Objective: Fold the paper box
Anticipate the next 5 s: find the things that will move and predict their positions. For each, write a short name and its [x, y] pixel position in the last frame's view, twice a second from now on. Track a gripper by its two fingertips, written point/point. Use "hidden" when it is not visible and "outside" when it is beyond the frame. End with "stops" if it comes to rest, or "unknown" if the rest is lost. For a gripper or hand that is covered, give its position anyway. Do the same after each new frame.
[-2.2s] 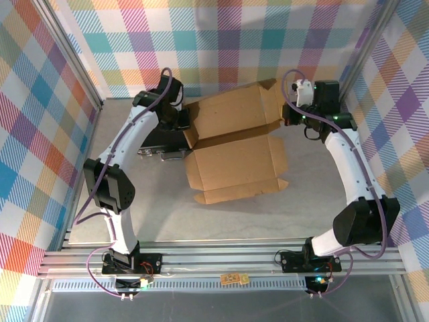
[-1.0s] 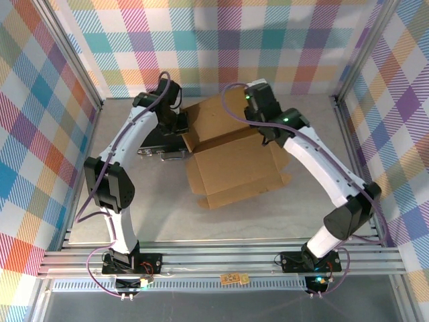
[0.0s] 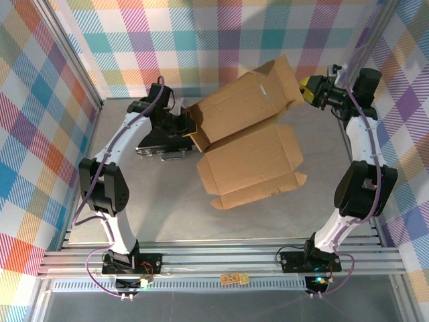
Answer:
brown cardboard box: [246, 134] [247, 136] [244, 138] [243, 139] [242, 140] [241, 141] [241, 143] [242, 142] [241, 146] [240, 149] [241, 149]
robot's right gripper: [300, 83]/[299, 90] [282, 82]/[281, 87] [267, 89]/[268, 92] [263, 94]/[268, 95] [259, 97]/[266, 96] [252, 110]/[261, 108] [262, 92]/[268, 91] [298, 71]/[301, 75] [276, 88]/[276, 92] [262, 99]/[264, 102] [257, 110]/[265, 110]

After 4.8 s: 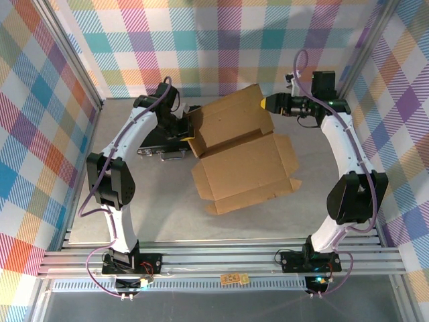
brown cardboard box: [241, 149] [241, 149] [240, 150] [240, 149] [240, 149] [239, 152] [237, 155] [236, 157] [235, 158] [236, 160] [236, 162]
robot's right gripper: [261, 104]/[267, 105] [255, 112]/[264, 110] [257, 110]/[262, 108] [260, 108]/[264, 107] [265, 105]/[266, 104] [264, 112]/[265, 112] [265, 116]/[266, 115] [263, 117]/[264, 117] [262, 119]/[264, 119] [262, 121]/[263, 120] [266, 123]/[267, 123]

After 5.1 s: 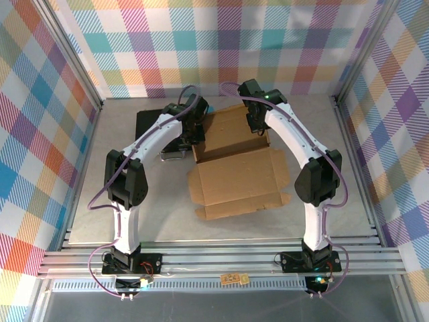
brown cardboard box: [237, 162] [255, 168] [270, 162] [266, 159] [265, 157] [265, 154] [256, 153] [238, 154] [234, 159] [235, 160] [234, 156]
robot's left gripper: [192, 142]/[192, 142] [191, 139]/[204, 133] [222, 178]/[234, 165] [239, 184]/[246, 169] [240, 183]/[245, 174] [239, 172]/[239, 172] [219, 151]/[219, 151] [202, 137]/[202, 137] [205, 135]/[205, 136] [212, 128]/[212, 128] [213, 126]/[213, 126]
robot's right gripper: [266, 123]/[268, 123] [293, 140]/[294, 140] [320, 155]/[321, 155] [314, 160]/[315, 161] [313, 159]/[313, 160] [306, 162]/[309, 163] [284, 139]/[297, 149] [280, 126]/[292, 135] [258, 114]/[267, 107] [251, 119]/[259, 109] [249, 118]/[257, 108]

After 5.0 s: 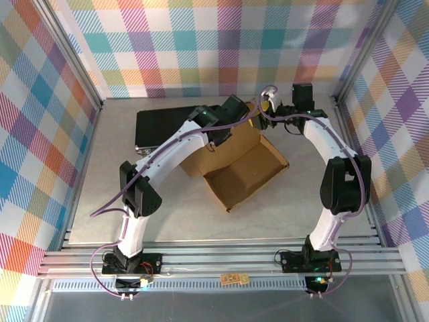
brown cardboard box: [234, 156] [228, 155] [226, 152] [224, 149] [223, 150] [223, 150] [223, 151] [224, 152] [226, 152] [226, 150] [226, 148]
robot's left gripper: [213, 127]/[213, 127] [209, 127]/[209, 127] [208, 128]/[208, 128] [205, 128]/[205, 128] [205, 130]/[205, 130] [205, 130]/[205, 130] [205, 129]/[206, 131] [151, 129]/[171, 134] [166, 140]/[181, 143] [176, 133]/[185, 135] [186, 132]/[190, 133]
robot's right gripper: [249, 118]/[257, 108] [258, 120]/[268, 108] [247, 124]/[253, 114] [247, 125]/[256, 113] [252, 125]/[261, 110] [244, 120]/[250, 109] [247, 120]/[248, 119] [261, 124]/[261, 124] [263, 130]/[263, 130] [262, 129]/[262, 129] [259, 127]/[259, 127]

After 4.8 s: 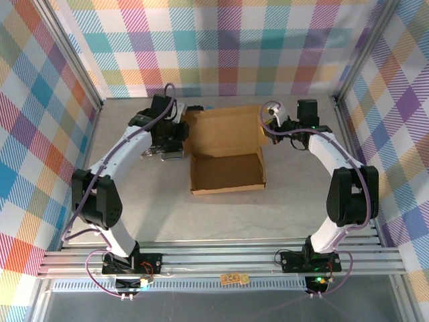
brown cardboard box: [225, 148] [227, 148] [231, 154] [232, 161] [234, 168] [236, 174] [237, 178] stops
robot's left gripper: [182, 132]/[187, 132] [188, 135]/[188, 135] [192, 142]/[192, 142] [200, 150]/[200, 150] [197, 157]/[197, 157] [199, 164]/[199, 164] [201, 165]/[201, 165] stops
robot's right gripper: [261, 128]/[261, 127] [261, 130]/[262, 129] [264, 135]/[265, 135] [272, 143]/[272, 143] [271, 146]/[271, 146] [272, 151]/[273, 151] [275, 163]/[283, 164] [289, 148]/[299, 152] [307, 128]/[313, 133] [282, 156]/[283, 157] [274, 162]/[275, 163]

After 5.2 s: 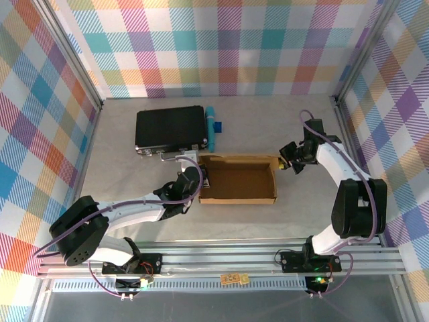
brown cardboard box: [239, 178] [243, 182] [245, 183] [244, 187] [245, 185] [242, 181] [240, 177] [239, 178] stops
robot's left gripper: [202, 165]/[202, 165] [204, 174]/[204, 174] [207, 180]/[207, 180] [207, 183]/[207, 183] [208, 184]/[208, 184] [207, 187]/[214, 188] [194, 194]/[207, 193] [198, 183]/[209, 177] [196, 180]/[207, 177] [198, 182]/[205, 180] [201, 181]/[202, 181]
robot's right gripper: [276, 163]/[276, 163] [280, 166]/[284, 172] [290, 162]/[295, 174] [272, 181]/[275, 195] [267, 188]/[269, 200] [263, 187]/[263, 188] [262, 190]/[262, 190] [260, 195]/[261, 196] [268, 170]/[277, 181] [274, 154]/[283, 164] [270, 157]/[279, 168]

